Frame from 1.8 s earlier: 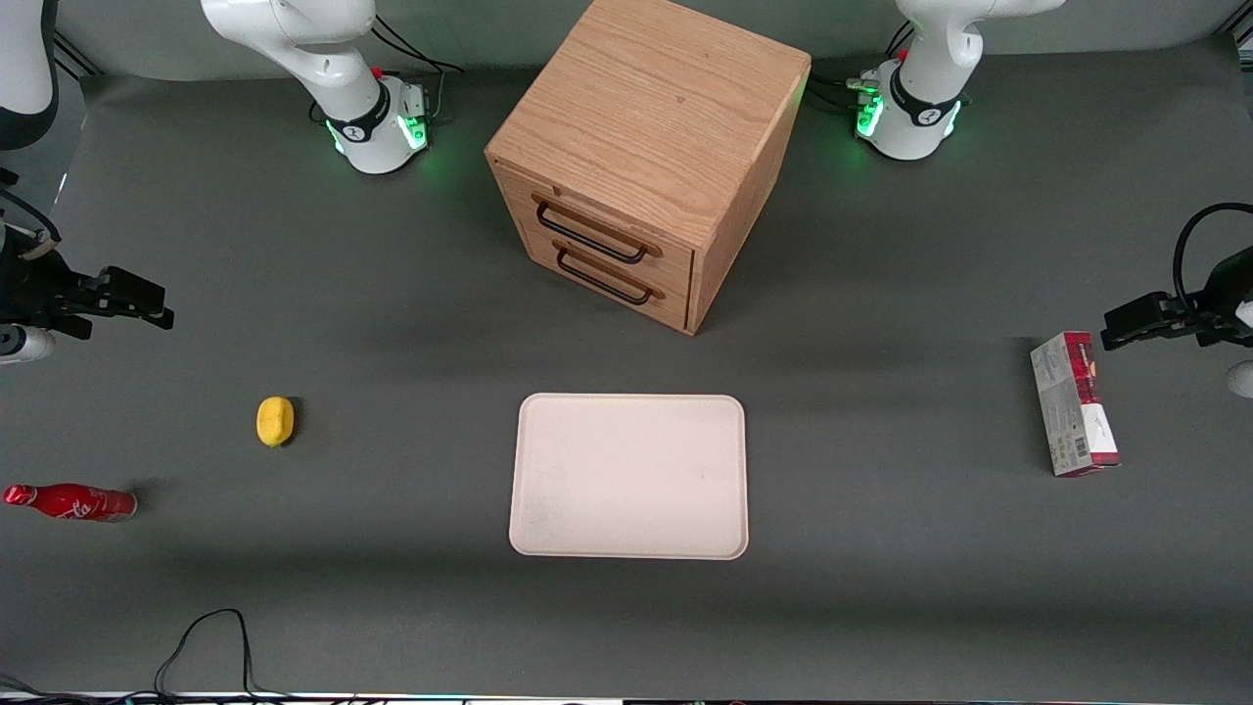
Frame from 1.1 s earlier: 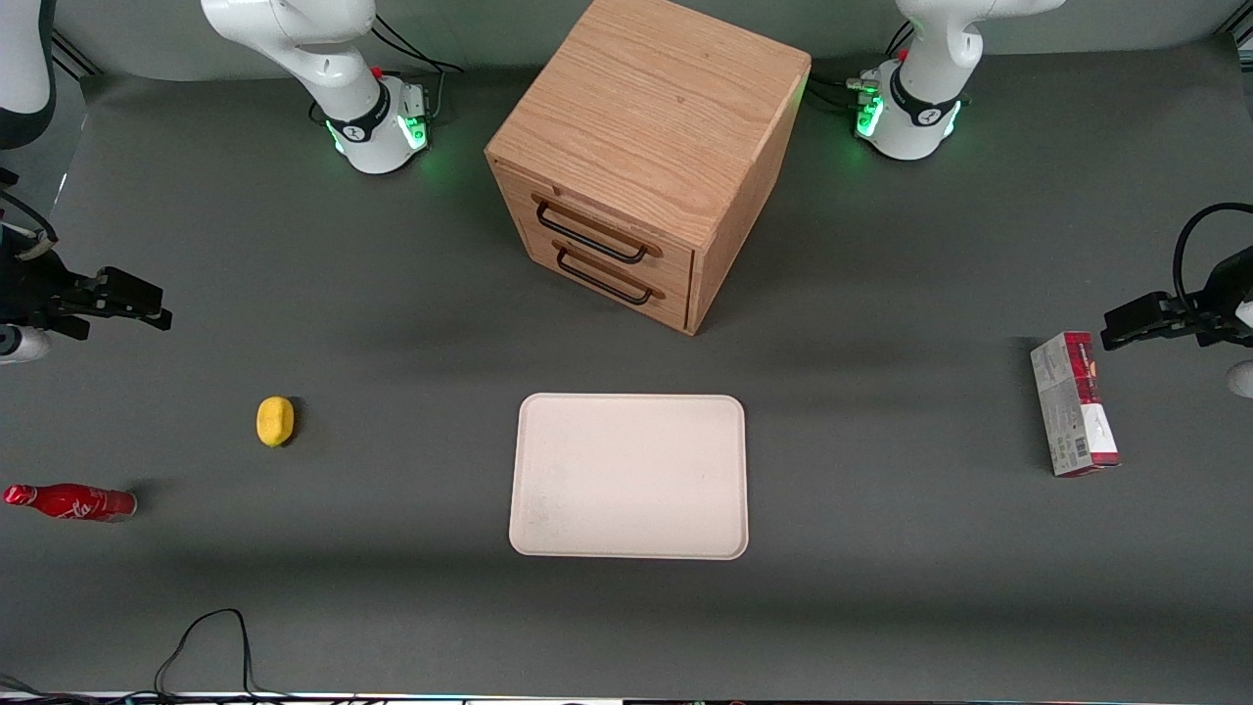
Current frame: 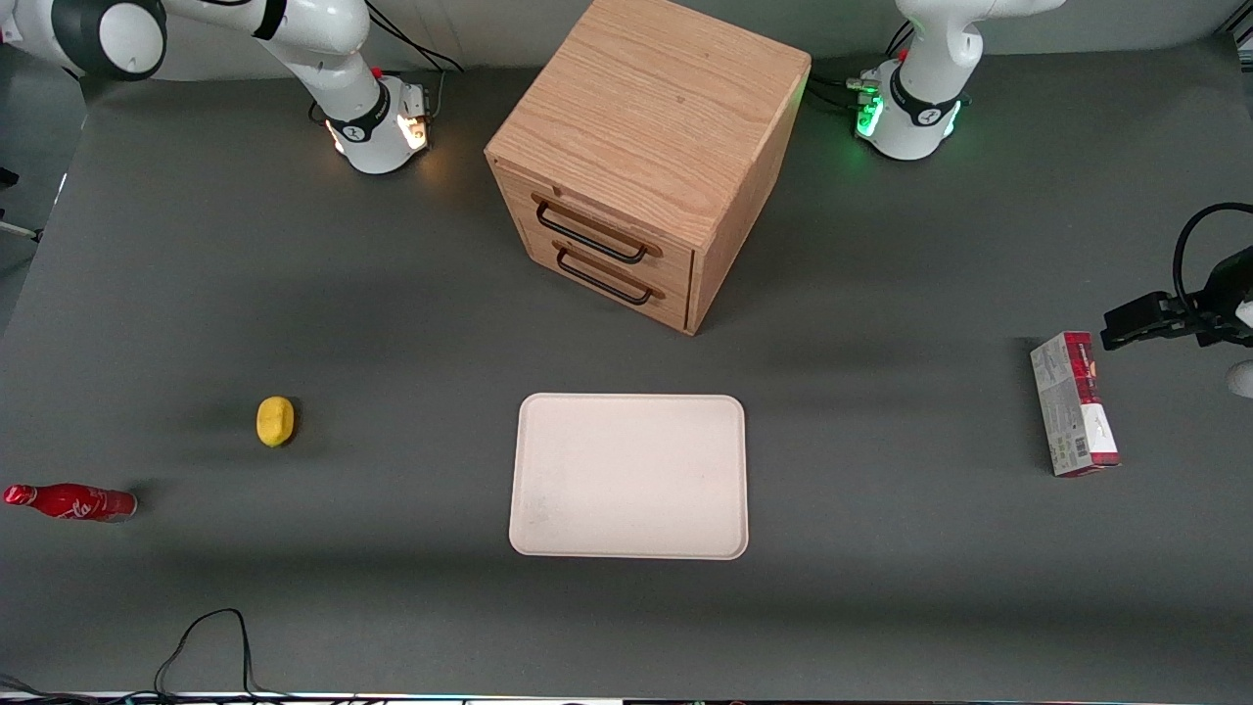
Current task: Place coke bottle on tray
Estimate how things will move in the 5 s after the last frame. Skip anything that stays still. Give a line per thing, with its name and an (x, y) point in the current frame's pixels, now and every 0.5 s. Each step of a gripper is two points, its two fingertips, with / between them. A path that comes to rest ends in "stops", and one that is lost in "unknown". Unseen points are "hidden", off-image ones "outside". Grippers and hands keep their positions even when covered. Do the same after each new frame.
red coke bottle: (76, 501) (76, 501) (76, 501) (76, 501) (76, 501) (76, 501) (76, 501) (76, 501) (78, 498) (12, 452) hidden
gripper: outside outside outside/(7, 474) outside/(41, 484) (2, 496)/(59, 489) (11, 500)/(68, 491) (16, 502)/(72, 491) (35, 500)/(60, 494) (36, 499)/(59, 492) outside outside

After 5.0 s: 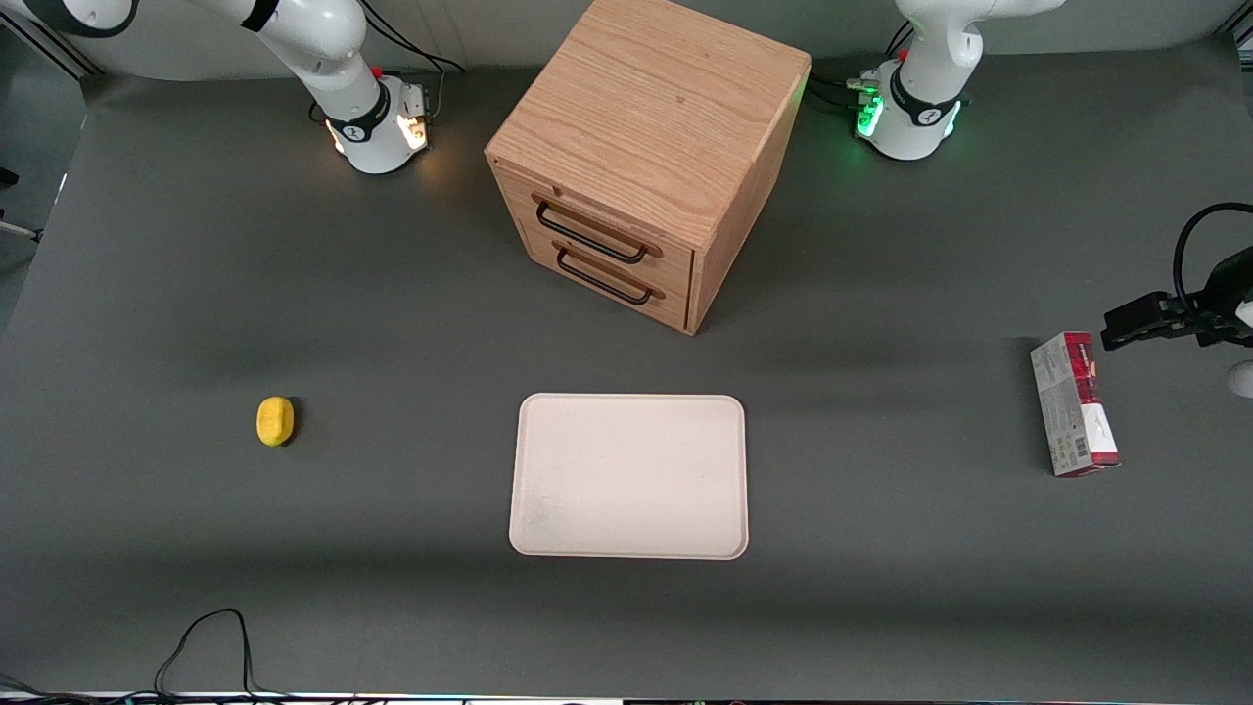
red coke bottle: hidden hidden (232, 396) (445, 388) (508, 424) (533, 472) (539, 493) stops
gripper: outside outside (202, 383)/(235, 373) (420, 360)/(452, 352) (481, 407)/(509, 400) (524, 472)/(549, 465) (520, 488)/(543, 482) (511, 490)/(553, 480) (482, 471)/(546, 455) (409, 376)/(486, 358) (282, 315)/(363, 307)

